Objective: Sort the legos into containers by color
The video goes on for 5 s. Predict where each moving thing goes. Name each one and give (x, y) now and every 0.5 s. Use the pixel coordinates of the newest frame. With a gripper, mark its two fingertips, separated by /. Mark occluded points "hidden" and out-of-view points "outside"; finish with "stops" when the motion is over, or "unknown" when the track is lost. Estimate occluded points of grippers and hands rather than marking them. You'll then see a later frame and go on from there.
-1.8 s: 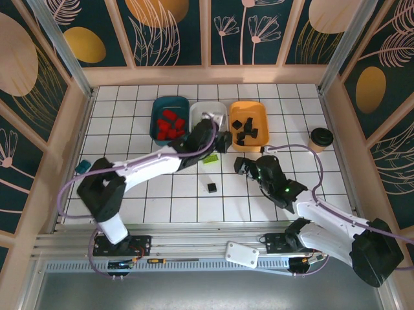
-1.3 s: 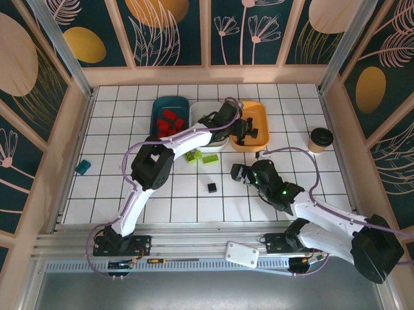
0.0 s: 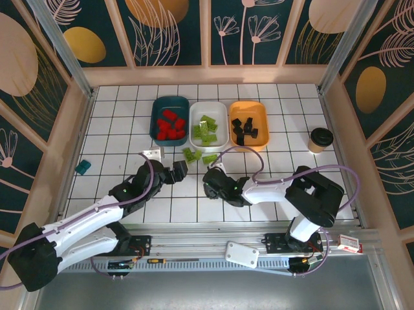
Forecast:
long green lego: (210, 159) (210, 159) (210, 159) (210, 159) (210, 159) hidden hidden hidden (210, 138) stops
robot's left gripper: (161, 164)/(183, 162) (158, 168)/(179, 165) (159, 170)/(181, 168) (160, 171)/(181, 169) (159, 170)/(181, 168) (159, 170)/(181, 168) (159, 171)/(180, 169) (159, 172)/(181, 169) (159, 172)/(181, 170) (162, 166)/(184, 164) (158, 167)/(180, 165)
robot's right gripper: (209, 186)/(216, 184) (214, 157)/(220, 156) (236, 123)/(244, 124) (220, 122)/(238, 124) (206, 162)/(227, 159) (205, 159)/(222, 156) (208, 165)/(220, 162) (197, 125)/(210, 123) (199, 123)/(219, 123) (197, 134)/(218, 132) (198, 152)/(214, 152)

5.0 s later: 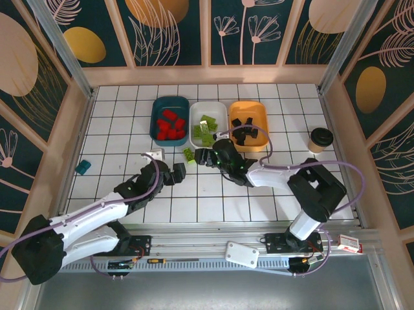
robot's right gripper: (198, 152)/(214, 153) (197, 159)/(210, 161) (193, 156)/(203, 158) (203, 165)/(208, 165) (195, 159)/(206, 160) (195, 157)/(202, 158) (204, 164)/(206, 164) (199, 161)/(210, 163) (195, 154)/(207, 156) (197, 154)/(203, 155) (205, 139)/(210, 140)

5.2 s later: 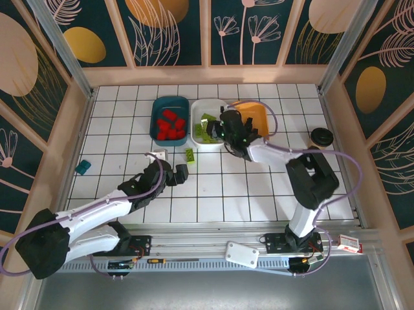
long green lego: (190, 156) hidden hidden hidden hidden hidden (217, 112) stops
robot's left gripper: (161, 169)/(183, 167) (174, 166)/(195, 165) (185, 159)/(199, 158) (187, 159)/(193, 158) (211, 119)/(217, 118) (207, 113)/(225, 112) (162, 109)/(185, 106) (112, 148)/(135, 138) (106, 145)/(128, 138) stops
robot's right gripper: (210, 125)/(215, 126) (210, 122)/(226, 123) (221, 130)/(238, 132) (233, 135)/(250, 138) (240, 142)/(256, 147) (240, 143)/(260, 149) (245, 140)/(266, 146) (255, 136)/(277, 142) (268, 133)/(291, 140) (288, 136)/(311, 143) (285, 139)/(307, 145)

